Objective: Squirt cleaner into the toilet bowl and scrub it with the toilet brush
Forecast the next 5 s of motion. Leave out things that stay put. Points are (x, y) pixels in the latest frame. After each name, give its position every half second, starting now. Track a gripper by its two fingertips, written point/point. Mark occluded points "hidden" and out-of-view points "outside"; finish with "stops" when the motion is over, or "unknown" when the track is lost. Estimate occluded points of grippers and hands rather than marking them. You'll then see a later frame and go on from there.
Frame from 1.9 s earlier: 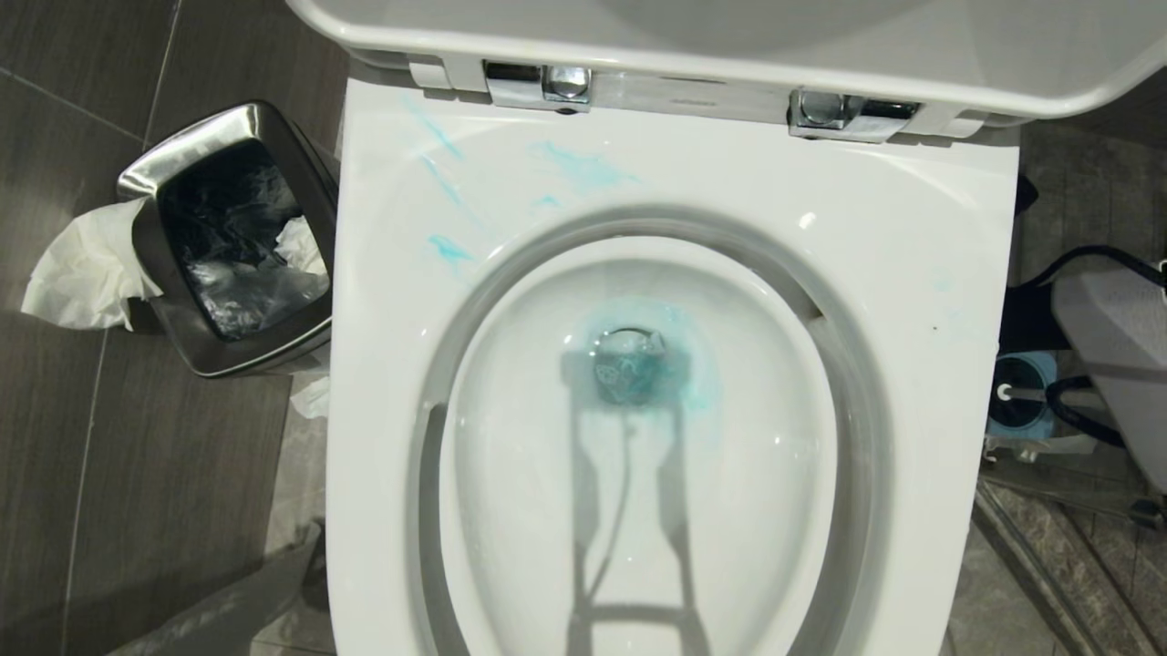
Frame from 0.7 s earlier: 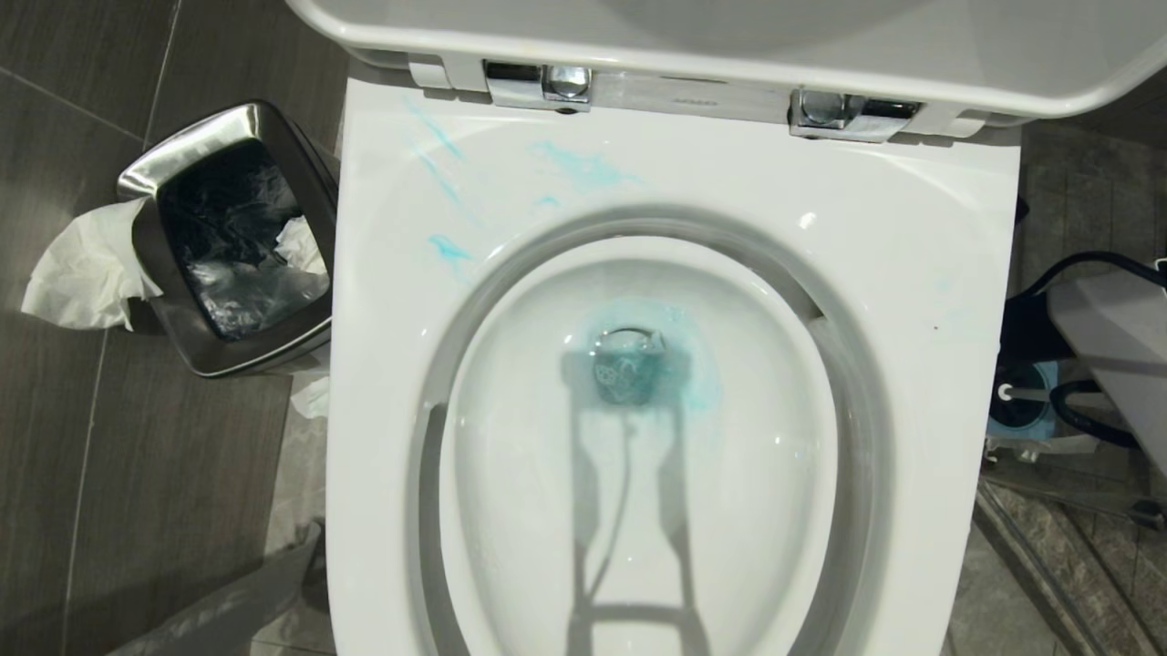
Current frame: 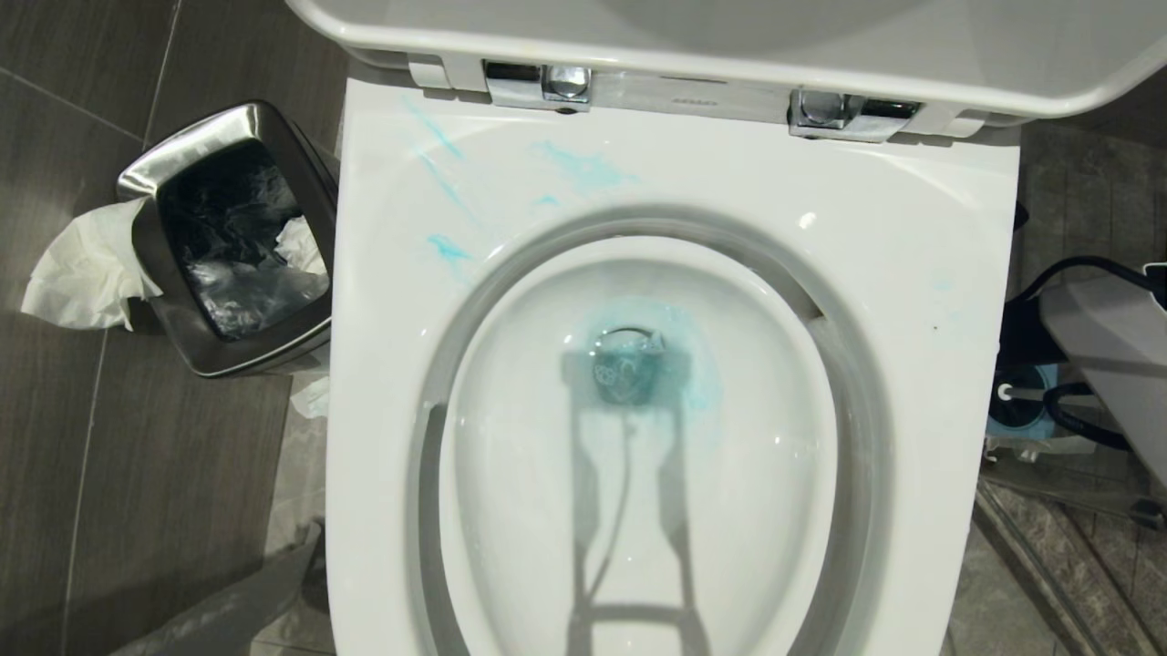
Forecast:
black robot gripper: (1012, 208)/(983, 222) (1012, 209)/(983, 224) (1018, 210)/(985, 223) (1028, 180)/(996, 205) (1067, 145)/(1013, 203) (1139, 181)/(1045, 234) (1165, 256)/(1063, 295) (1165, 318)/(1136, 347) outside outside outside

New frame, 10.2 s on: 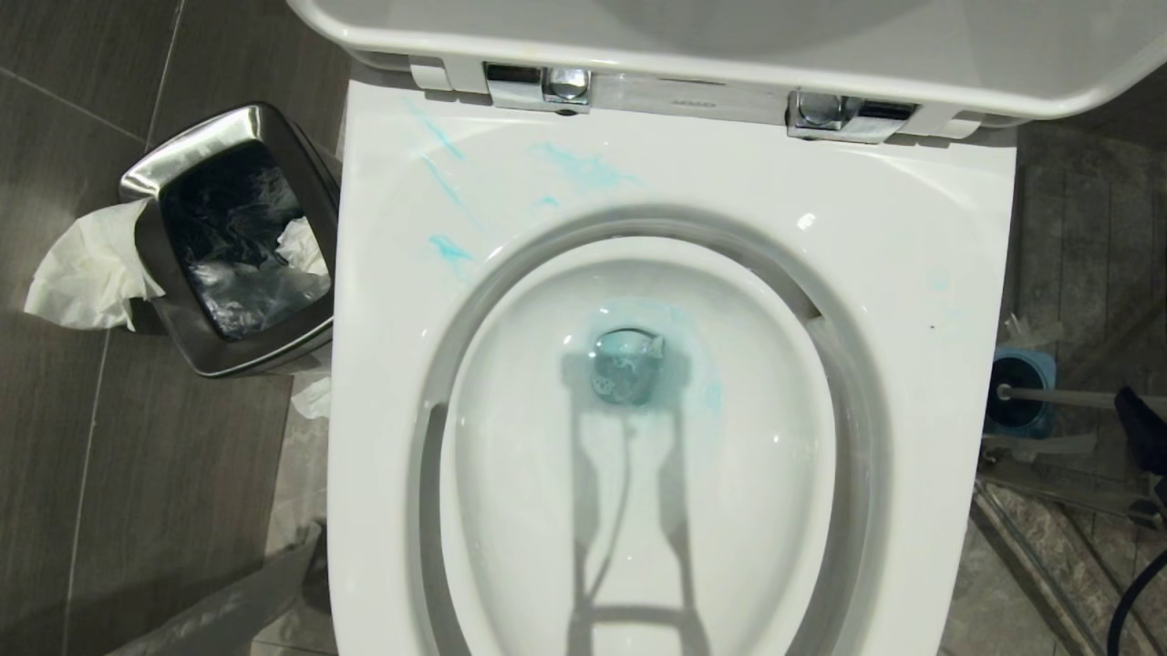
toilet brush with white handle and dark bristles: (1065, 394) (1065, 391) (1070, 384) (1077, 381) (1092, 367) (1104, 349) (1105, 318) (1101, 286) (1107, 281) (1113, 293) (1119, 312)
black robot gripper: (1165, 355)/(1121, 394) (1165, 362)/(1149, 373) (1165, 359)/(1158, 372) outside outside outside outside outside outside outside outside

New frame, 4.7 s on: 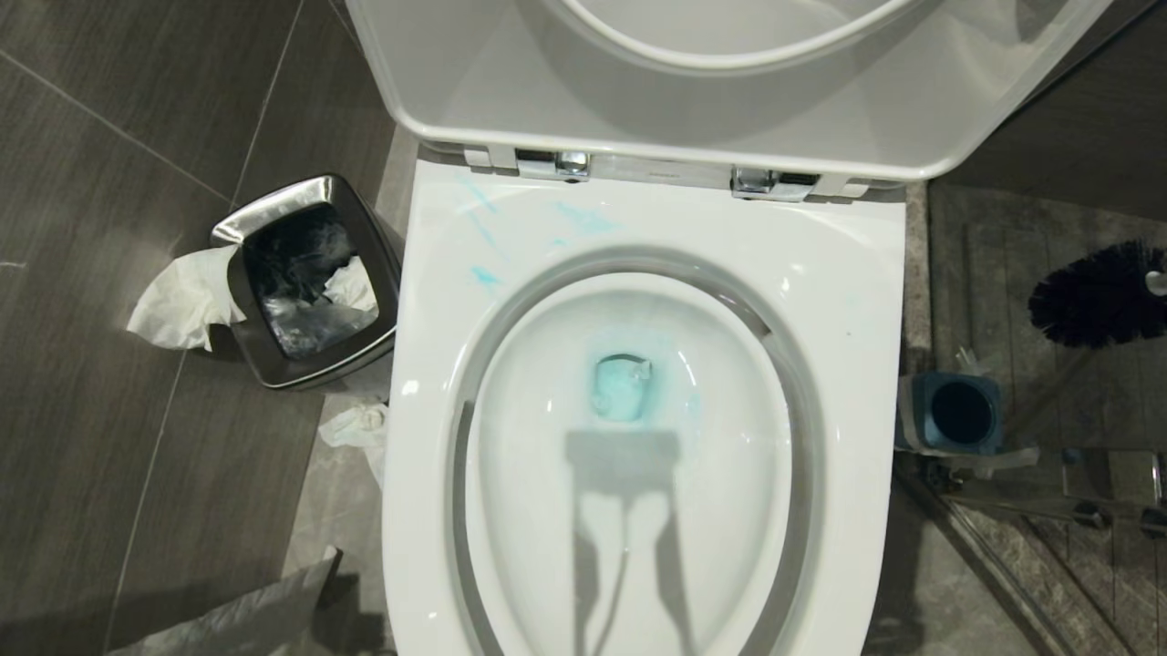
toilet brush with white handle and dark bristles: (1118, 293) (1120, 322) (1120, 347) (1108, 363) (1086, 369) (1056, 348) (996, 244) (934, 229) (808, 304) (677, 385) (632, 424)
black robot gripper: outside outside outside outside outside outside (1096, 135)/(1070, 142) (971, 171)/(945, 178) (832, 246)/(809, 252) (692, 325)/(671, 329) (645, 378)/(625, 381)

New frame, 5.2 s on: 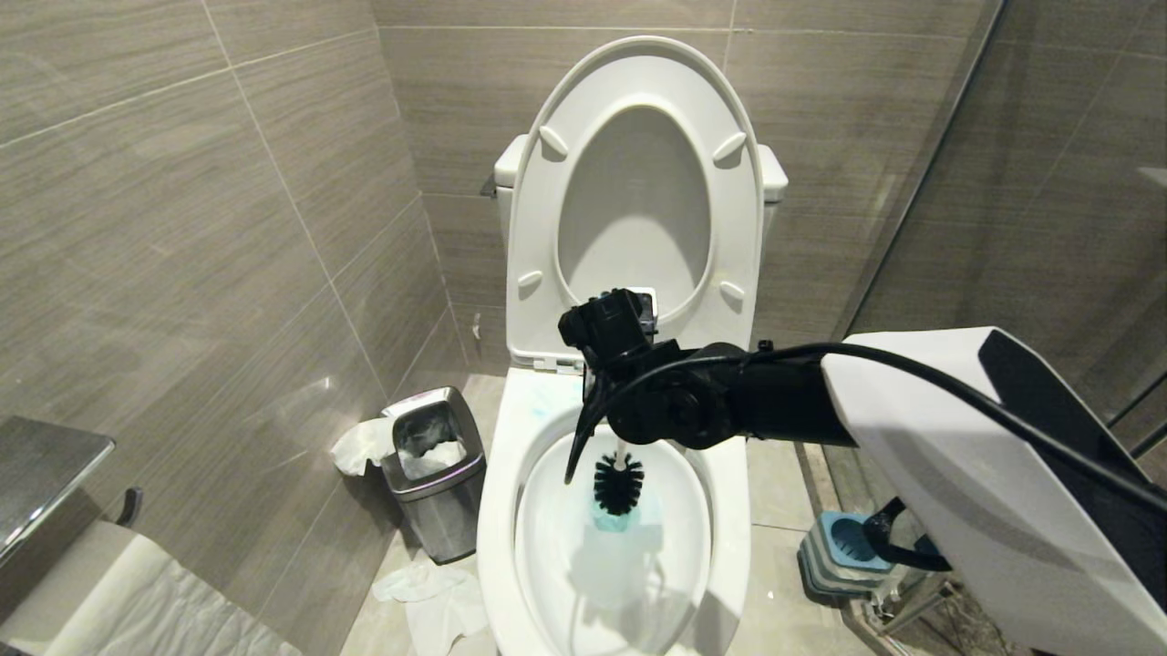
toilet brush with white handle and dark bristles: (624, 434) (617, 461) (618, 443) (618, 421) (623, 429) (639, 426) (656, 423) (639, 398) (599, 404) (574, 441) (604, 482)
black robot gripper: (636, 394)/(616, 395) (630, 428)/(610, 430) (632, 405)/(612, 407) (634, 379)/(614, 381) (637, 391)/(617, 393) (652, 387)/(632, 390) (667, 383)/(647, 387) (648, 365)/(628, 367) (608, 376)/(588, 378) (580, 409)/(560, 411) (612, 444)/(591, 447)

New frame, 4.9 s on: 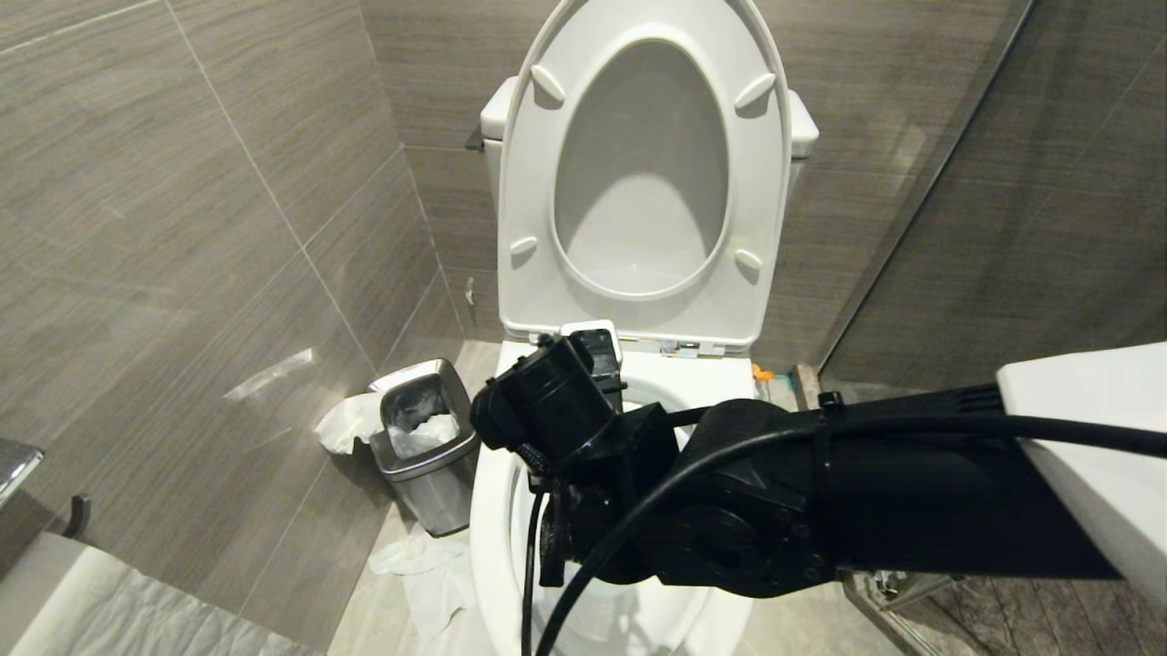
toilet brush with white handle and dark bristles: (596, 485) (656, 464) (670, 419) (639, 380) (583, 419) (647, 477) (722, 439) (657, 398) (574, 432) (614, 502) (684, 507)
black robot gripper: (604, 446)/(582, 450) (670, 426)/(648, 430) (689, 381)/(667, 385) (655, 343)/(635, 347) (594, 383)/(573, 386) (663, 441)/(641, 444) (753, 397)/(731, 401) (681, 358)/(659, 362) (583, 405)/(562, 406) (625, 474)/(604, 476) (706, 474)/(684, 477)

